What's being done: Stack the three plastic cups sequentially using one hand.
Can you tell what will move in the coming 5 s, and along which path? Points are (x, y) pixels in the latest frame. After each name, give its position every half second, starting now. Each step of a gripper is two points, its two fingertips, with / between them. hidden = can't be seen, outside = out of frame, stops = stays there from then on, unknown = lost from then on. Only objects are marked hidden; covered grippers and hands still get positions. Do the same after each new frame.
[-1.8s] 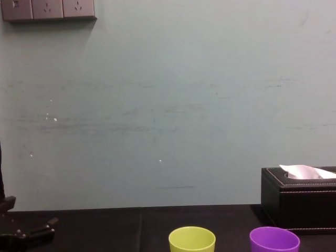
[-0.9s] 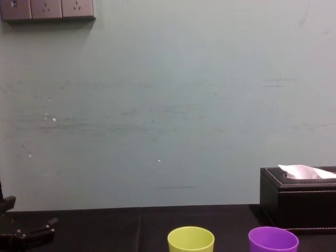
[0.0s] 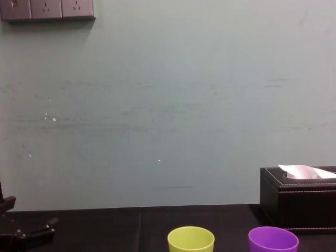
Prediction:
blue plastic cup: hidden hidden hidden hidden hidden hidden hidden (239, 161) (216, 158) (201, 174) (193, 187)
right gripper: outside outside outside outside outside outside outside (223, 152)/(251, 140) (202, 149)/(228, 137) (185, 165)/(212, 153) (176, 179)/(202, 166)

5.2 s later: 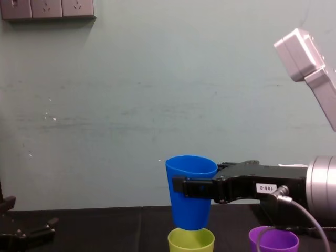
blue plastic cup: (191, 192) (190, 201) (192, 207) (190, 214) (190, 222) (191, 230) (192, 249) stops
right gripper: (175, 184)/(201, 171) (174, 193)/(200, 179) (176, 200)/(201, 186) (175, 207)/(200, 193) (173, 212)/(201, 197) (171, 213)/(203, 197) (170, 214)/(205, 196) (176, 200)/(212, 184) (222, 191)/(257, 174) (258, 211)/(292, 192) (281, 244)/(315, 226)

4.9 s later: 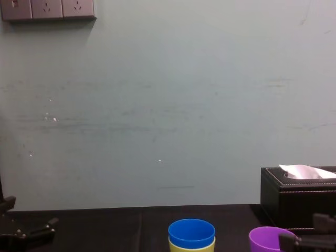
purple plastic cup: (272, 251) (272, 251) (272, 251) (272, 251) (272, 251) (272, 251) (269, 251) (269, 251) (270, 248) (274, 227) (266, 188)
right gripper: (281, 242)/(315, 221) (283, 251)/(316, 247) (278, 251)/(311, 251) (269, 251)/(302, 251) (259, 251)/(292, 250) (252, 251)/(285, 249) (253, 251)/(280, 250) (255, 251)/(280, 251) (256, 249)/(281, 245) (261, 227)/(287, 214) (252, 183)/(279, 172)

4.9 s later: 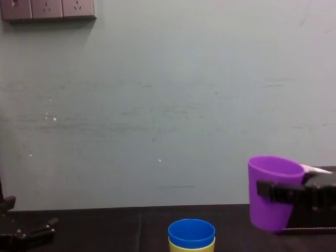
purple plastic cup: (274, 193) (238, 168) (216, 175) (203, 184) (196, 190) (193, 196) (192, 204) (192, 209) (192, 211) (192, 225) (192, 245)
right gripper: (259, 188)/(286, 177) (223, 162)/(249, 152) (201, 169)/(228, 158) (188, 179)/(214, 167) (181, 186)/(207, 174) (177, 192)/(203, 180) (177, 200)/(202, 188) (176, 206)/(201, 193) (176, 208)/(201, 195) (174, 209)/(206, 194) (172, 209)/(209, 193)

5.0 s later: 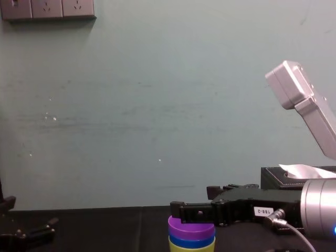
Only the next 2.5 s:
right gripper: (172, 209)/(209, 193) (175, 201)/(212, 186) (225, 175)/(261, 164) (275, 183)/(313, 169) (292, 196)/(331, 182) (290, 195)/(329, 180)

